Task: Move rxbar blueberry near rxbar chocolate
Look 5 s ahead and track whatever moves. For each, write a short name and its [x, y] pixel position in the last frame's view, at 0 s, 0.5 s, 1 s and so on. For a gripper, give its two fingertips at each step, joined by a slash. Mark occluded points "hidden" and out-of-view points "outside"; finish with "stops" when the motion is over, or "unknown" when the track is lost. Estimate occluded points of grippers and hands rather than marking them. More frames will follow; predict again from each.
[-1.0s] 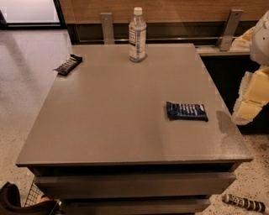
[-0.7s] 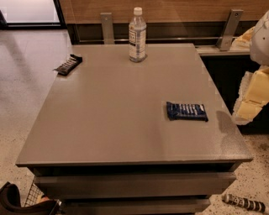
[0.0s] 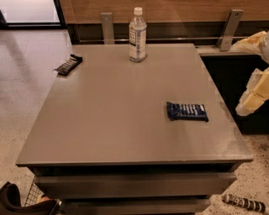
robot gripper: [232, 47]/[238, 112] [225, 53]/[233, 114] [218, 59]/[227, 116] [212, 65]/[221, 118] [205, 71]/[211, 123] [198, 80]/[202, 128] [195, 91]/[200, 132] [191, 98]/[195, 126] [191, 104]/[192, 122] stops

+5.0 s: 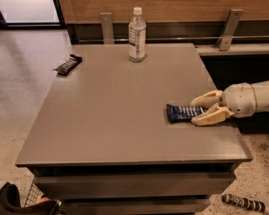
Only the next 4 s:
blue rxbar blueberry bar: [187, 114] [156, 89] [138, 75] [126, 68] [114, 60] [97, 70] [82, 75] [83, 75] [84, 73]
robot gripper: [190, 104]/[192, 121] [163, 79]/[161, 94] [146, 66]/[142, 80] [134, 60]/[129, 72] [122, 53]/[117, 64] [104, 63]/[98, 74] [90, 66]/[83, 78] [91, 66]/[84, 78] [91, 65]/[84, 76]

